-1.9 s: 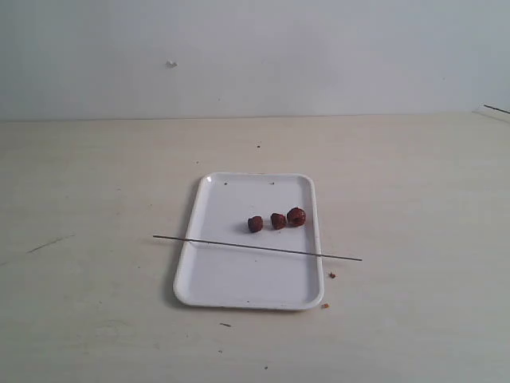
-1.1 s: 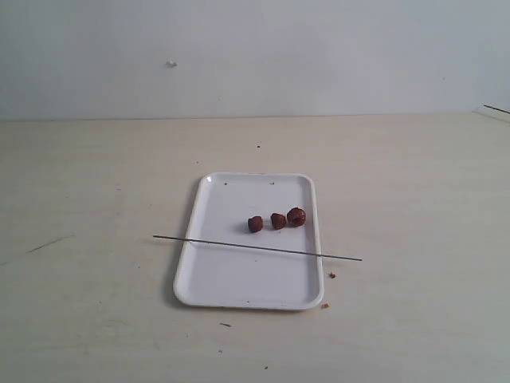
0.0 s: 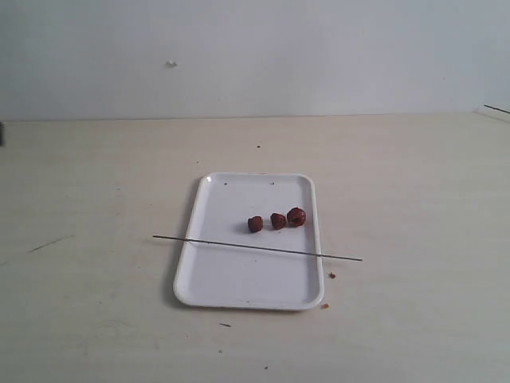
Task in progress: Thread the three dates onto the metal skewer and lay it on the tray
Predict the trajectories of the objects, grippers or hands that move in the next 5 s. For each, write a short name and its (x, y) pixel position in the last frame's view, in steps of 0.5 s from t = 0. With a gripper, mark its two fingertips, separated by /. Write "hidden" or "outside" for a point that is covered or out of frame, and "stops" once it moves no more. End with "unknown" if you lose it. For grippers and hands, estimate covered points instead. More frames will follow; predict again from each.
thin metal skewer: (257, 248) (257, 248) (257, 248) (257, 248) (257, 248) (257, 248) (257, 248) (258, 241) (275, 217) (279, 200) (189, 199)
robot's left gripper: outside (164, 197)/(164, 198) (217, 208)/(212, 240) (225, 215)/(221, 245) (225, 232)/(221, 261) (223, 232)/(218, 260) (220, 237)/(216, 265) (218, 249)/(218, 251) (226, 225)/(226, 227) (223, 212)/(223, 214) (137, 232)/(137, 234)

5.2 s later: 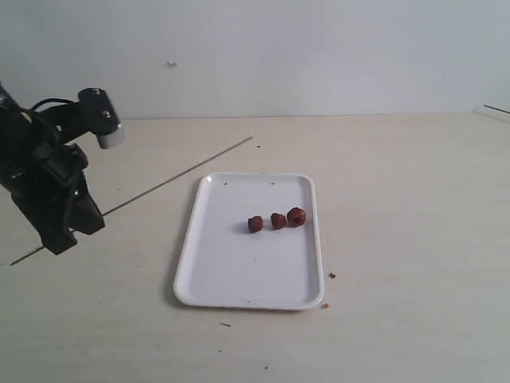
thin metal skewer: (131, 201) (104, 180) (96, 181) (88, 181) (82, 181) (83, 180) (84, 179) stops
robot's left gripper: (100, 228)/(101, 230) (85, 210)/(86, 211) (85, 210)/(86, 211) (68, 221)/(69, 222) (68, 209)/(70, 210) (68, 208)/(70, 209) (69, 207)/(70, 208) stops
robot's right gripper: outside outside outside (314, 175)/(314, 175) (251, 222)/(245, 202) (256, 229)/(250, 202) (257, 242)/(252, 216) (254, 240)/(249, 214) (261, 240)/(257, 218) (262, 240)/(259, 220) (265, 243)/(256, 213)

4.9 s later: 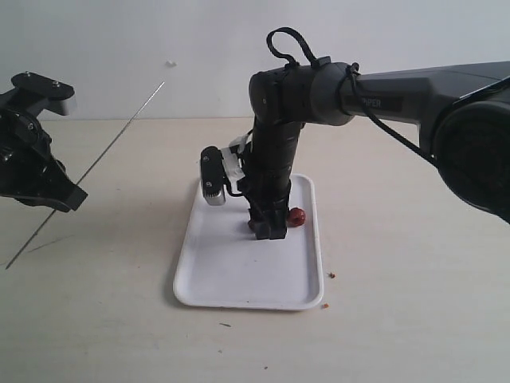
thin metal skewer: (85, 176) (85, 176) (85, 176) (85, 176) (87, 182) (98, 208) (120, 209) (141, 210) (150, 210) (151, 206) (164, 205)
robot's left gripper: (70, 204)/(72, 205) (71, 204)/(72, 205) (71, 204)/(72, 205) (71, 204)/(72, 205) (71, 204)/(72, 205) (59, 255)/(60, 256) (107, 258)/(107, 260) (116, 235)/(117, 237) (116, 235)/(117, 237) (117, 231)/(118, 233) (128, 227)/(128, 230)
robot's right gripper: (264, 243)/(257, 213) (267, 243)/(250, 215) (269, 242)/(250, 219) (257, 236)/(243, 218) (254, 234)/(245, 220) (261, 200)/(254, 183) (278, 171)/(272, 154) (281, 171)/(274, 153) (281, 162)/(274, 144) stops

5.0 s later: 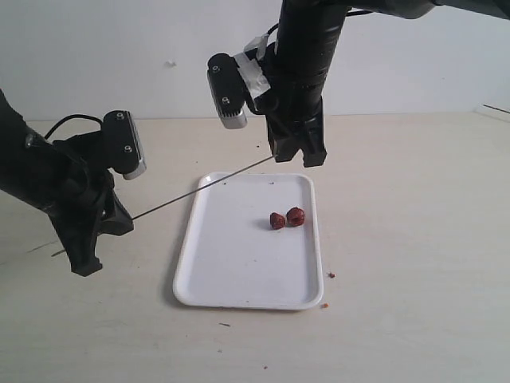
thin metal skewer: (164, 205) (163, 201) (163, 196) (163, 194) (162, 193) (161, 185) (163, 188) (164, 190) (165, 189) (166, 186) (166, 185)
robot's left gripper: (128, 227)/(128, 230) (128, 225)/(129, 228) (129, 220)/(129, 222) (126, 219)/(127, 221) (129, 210)/(129, 212) (125, 209)/(126, 211) (128, 209)/(128, 211) (128, 211)/(128, 213) (129, 208)/(129, 210) stops
robot's right gripper: (281, 162)/(275, 144) (286, 156)/(279, 138) (282, 151)/(276, 132) (282, 151)/(275, 132) (280, 147)/(274, 128) (292, 144)/(284, 126) (289, 156)/(282, 138) (284, 154)/(277, 136) (278, 154)/(270, 136) stops

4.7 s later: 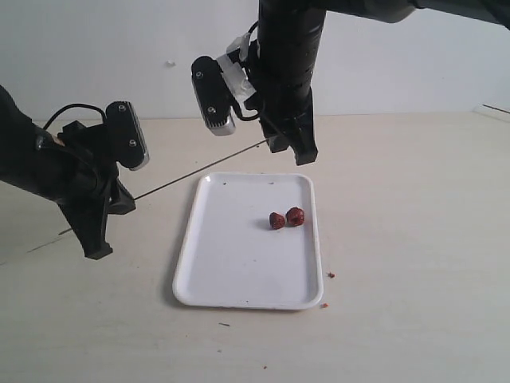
thin metal skewer: (166, 186) (167, 184) (167, 184) (165, 188) (166, 180) (167, 177) (171, 173) (184, 165) (209, 163) (215, 160) (214, 158)
robot's left gripper: (129, 207)/(130, 209) (131, 203)/(131, 205) (131, 204)/(131, 206) (128, 212)/(129, 214) (129, 203)/(130, 205) (130, 195)/(130, 197) (135, 190)/(135, 192) (146, 182)/(146, 184) (169, 184)/(170, 186) (177, 179)/(177, 181) (177, 177)/(177, 179)
robot's right gripper: (277, 152)/(269, 133) (276, 153)/(268, 134) (282, 150)/(274, 131) (285, 147)/(278, 132) (285, 149)/(278, 134) (287, 147)/(279, 132) (282, 147)/(274, 132) (274, 151)/(267, 136) (271, 152)/(265, 137) (270, 153)/(264, 138) (278, 148)/(271, 133)

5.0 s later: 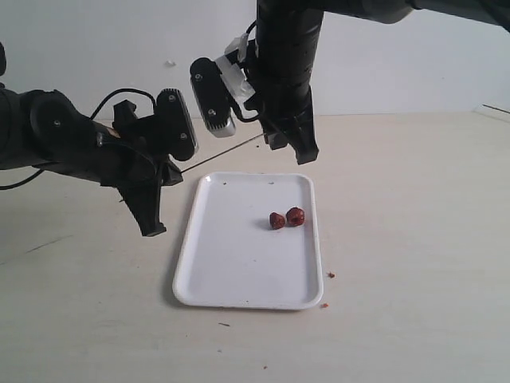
thin metal skewer: (215, 157) (201, 167) (188, 176) (174, 177) (177, 178) (189, 174) (208, 158) (215, 150) (205, 155) (182, 167) (143, 181)
dark red date: hidden hidden hidden hidden hidden hidden hidden hidden hidden (219, 147) (182, 155)
robot's left gripper: (177, 179)/(177, 180) (172, 185)/(172, 187) (149, 193)/(149, 195) (144, 199)/(144, 200) (137, 200)/(137, 202) (152, 194)/(152, 195) (183, 178)/(183, 180) (184, 171)/(184, 173) (184, 172)/(184, 174) (149, 194)/(149, 196) (110, 217)/(111, 218)
robot's right gripper: (277, 148)/(270, 133) (284, 145)/(277, 129) (287, 141)/(281, 126) (286, 141)/(280, 126) (286, 141)/(280, 126) (286, 142)/(280, 127) (262, 153)/(256, 137) (262, 163)/(248, 114) (274, 127)/(263, 74) (320, 126)/(328, 79) (289, 194)/(297, 157)

